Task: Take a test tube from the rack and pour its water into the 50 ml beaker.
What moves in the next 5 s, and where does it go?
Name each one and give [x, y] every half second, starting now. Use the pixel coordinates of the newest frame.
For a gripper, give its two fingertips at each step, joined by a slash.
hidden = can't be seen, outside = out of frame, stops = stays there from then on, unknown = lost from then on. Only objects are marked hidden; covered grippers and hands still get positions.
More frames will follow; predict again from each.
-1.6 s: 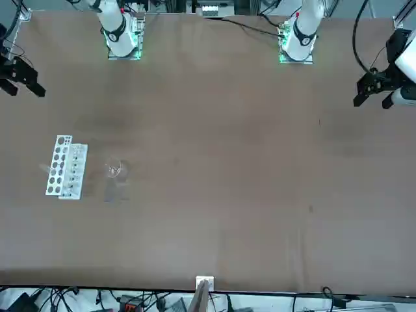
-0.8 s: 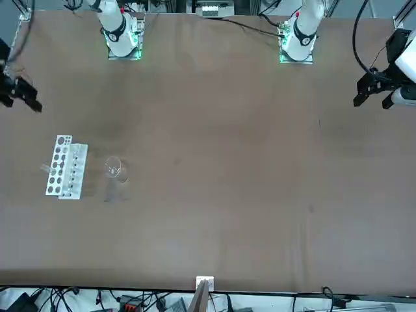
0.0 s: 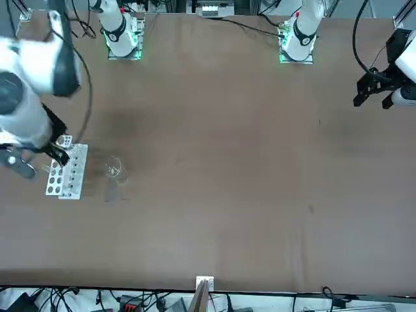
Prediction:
left gripper: [66, 162]/[40, 151] [62, 171]/[47, 154] [58, 180]/[55, 157] [51, 180]/[51, 156] [46, 181]/[50, 158] [44, 180]/[48, 159] [43, 179]/[47, 160] [41, 177]/[45, 160] [41, 175]/[44, 161] [41, 174]/[44, 163] [38, 175]/[41, 164]

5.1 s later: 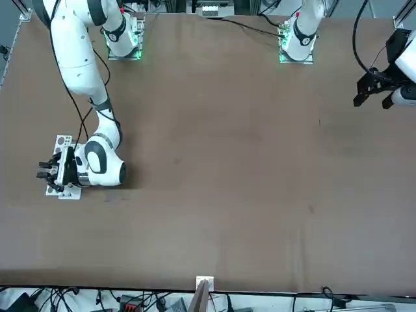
clear glass test tube: [51, 174] [45, 175] [37, 173] [32, 172] hidden hidden [123, 163] [127, 160] [128, 154] [130, 151] [130, 150]
left gripper: [37, 175]/[40, 164] [29, 175]/[32, 164] [19, 174]/[22, 162] [31, 172]/[33, 160] [66, 170]/[67, 159] [95, 169]/[94, 158] [113, 169]/[112, 159] [118, 167]/[116, 157] [121, 163]/[118, 153] [124, 161]/[121, 150] [125, 160]/[122, 150]

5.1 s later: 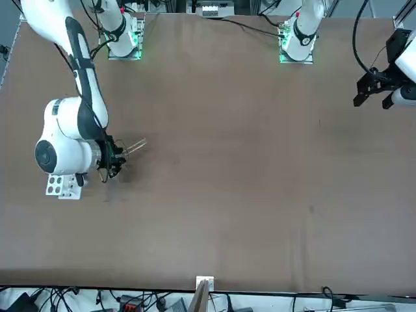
clear glass test tube: [130, 150] [131, 150] [132, 149] [130, 148] [129, 147] [127, 148] [123, 150] [107, 148] [80, 147] hidden hidden
left gripper: [125, 160]/[122, 150] [127, 160]/[124, 150] [128, 160]/[125, 150] [127, 159]/[124, 149] [126, 158]/[123, 148] [123, 159]/[119, 149] [117, 160]/[114, 150] [98, 157]/[96, 146] [70, 155]/[70, 144] [43, 159]/[44, 148] [23, 162]/[27, 150]

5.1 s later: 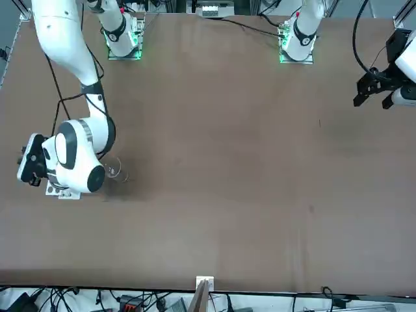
clear glass test tube: hidden [34, 164] [34, 168] [37, 170] [38, 170] [40, 170] [42, 170] [43, 170] [44, 170] stops
left gripper: [19, 162]/[23, 150] [13, 165]/[18, 153] [14, 169]/[19, 157] [17, 169]/[21, 158] [19, 169]/[24, 158] [21, 169]/[26, 158] [23, 168]/[28, 158] [24, 168]/[29, 157] [25, 168]/[30, 158] stops

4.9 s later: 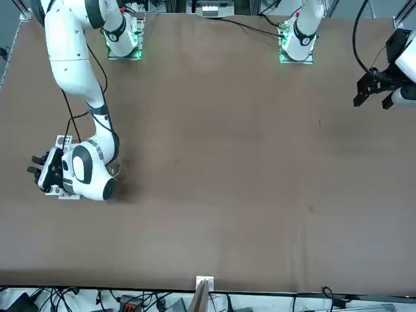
clear glass test tube: [46, 171] [47, 172] [50, 172] [53, 172] [54, 172] [55, 172] hidden [55, 172] stops
left gripper: [27, 169]/[32, 159] [29, 170]/[34, 159] [31, 170]/[36, 160] [34, 170]/[40, 160] [35, 171]/[40, 160] [34, 181]/[43, 155] [31, 183]/[36, 153] [42, 177]/[32, 149] [54, 169]/[27, 151] [47, 147]/[16, 136] [57, 122]/[30, 118]

